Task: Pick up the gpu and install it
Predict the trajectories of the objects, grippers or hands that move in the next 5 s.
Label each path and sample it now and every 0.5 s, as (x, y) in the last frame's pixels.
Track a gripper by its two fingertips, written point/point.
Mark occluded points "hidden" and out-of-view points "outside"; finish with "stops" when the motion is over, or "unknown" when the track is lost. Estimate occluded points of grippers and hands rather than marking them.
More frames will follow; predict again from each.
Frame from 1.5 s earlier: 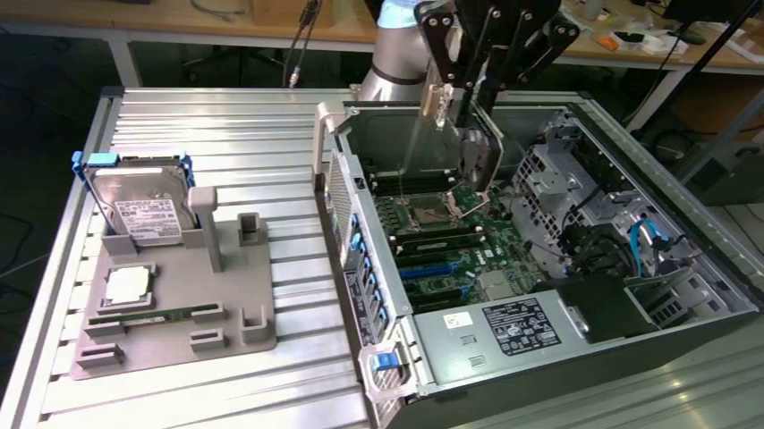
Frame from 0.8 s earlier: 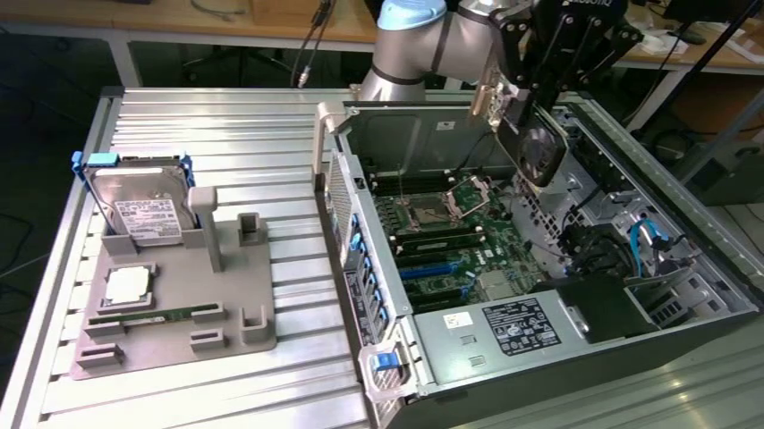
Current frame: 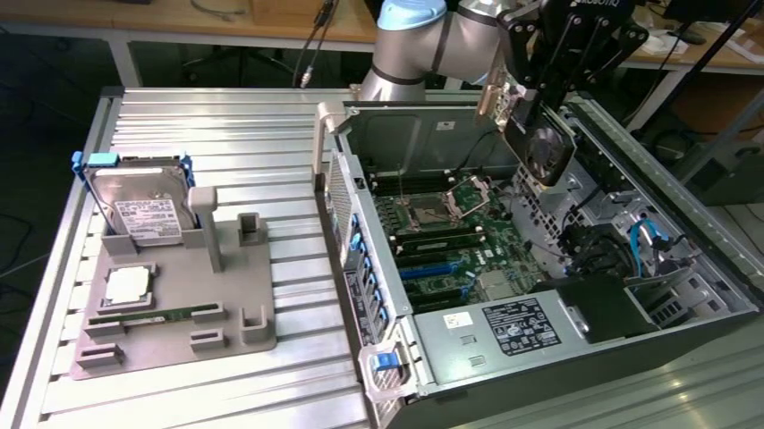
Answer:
graphics card: (532, 130) (531, 129) (529, 128) (528, 127) (525, 127) (521, 130) (516, 135) (511, 140) (507, 145) (503, 149) (500, 153)
gripper: (540, 120)/(525, 120) (540, 119)/(526, 120) (540, 118)/(527, 120) (540, 117)/(528, 120) (540, 116)/(529, 120) (536, 121)/(527, 126) (531, 126)/(524, 133) (528, 131)/(522, 138) (523, 135)/(519, 143) (519, 139)/(517, 148) (515, 143)/(514, 153)

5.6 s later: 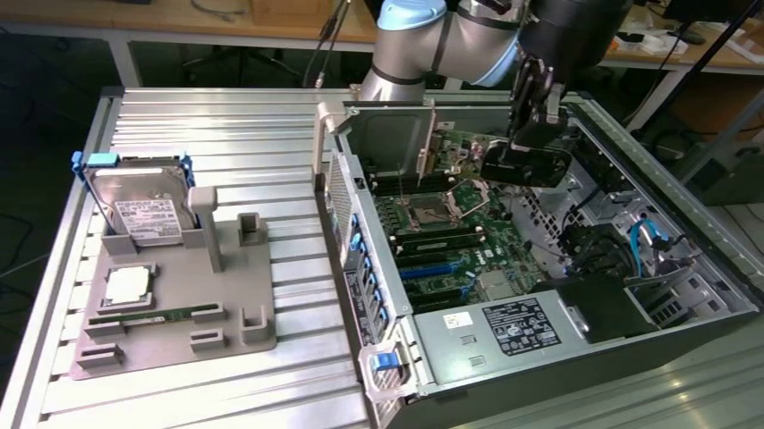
graphics card: (497, 157) (486, 159) (480, 162) (477, 166) (475, 169) (474, 172) (473, 175) (472, 183) (471, 189) (469, 195) (467, 202)
gripper: (509, 149)/(510, 159) (500, 150)/(502, 160) (495, 152)/(498, 162) (492, 156)/(497, 166) (490, 158)/(495, 169) (489, 159)/(494, 169) (487, 163)/(493, 173) (487, 170)/(493, 181) (487, 173)/(493, 183) (485, 179)/(491, 189) (483, 186)/(489, 197)

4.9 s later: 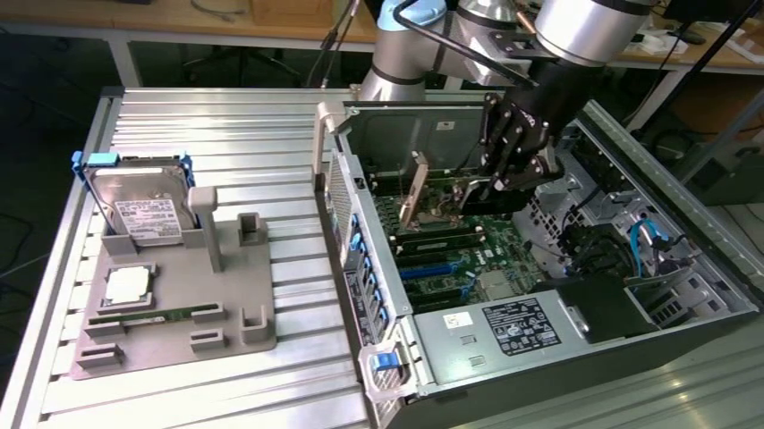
graphics card: (468, 200) (464, 207) (461, 213) (455, 219) (450, 225) (446, 229) (443, 234) (439, 239) (436, 243) (431, 249) (428, 253)
gripper: (484, 185)/(489, 195) (481, 192)/(487, 202) (477, 198)/(483, 208) (471, 203)/(476, 214) (464, 213)/(469, 223) (461, 223)/(466, 234) (458, 227)/(463, 237) (456, 229)/(460, 239) (449, 233)/(454, 244) (443, 238)/(448, 249) (442, 241)/(446, 252)

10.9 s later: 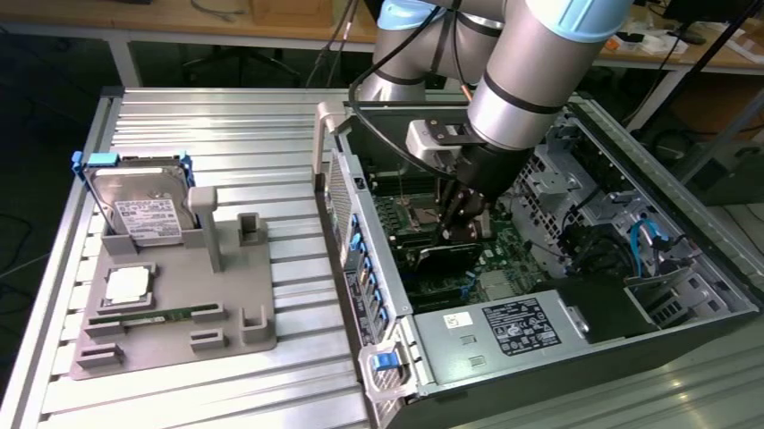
gripper: (441, 241)/(441, 241) (440, 241)/(441, 241) (440, 241)/(440, 242) (440, 241)/(440, 242) (440, 241)/(440, 242) (440, 241)/(440, 242) (439, 241)/(440, 242) (434, 242)/(434, 242) (430, 240)/(430, 240) (431, 231)/(431, 232) (427, 229)/(427, 229)

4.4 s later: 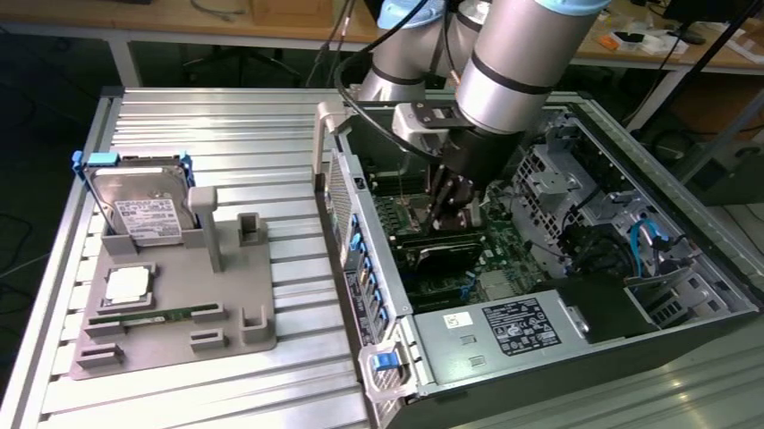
gripper: (431, 232)/(431, 233) (428, 229)/(428, 230) (418, 230)/(418, 230) (411, 231)/(411, 231) (404, 231)/(404, 232) (393, 232)/(394, 232) (383, 232)/(383, 233) (381, 236)/(381, 236) (381, 235)/(381, 235) (385, 228)/(385, 228) (393, 226)/(394, 226)

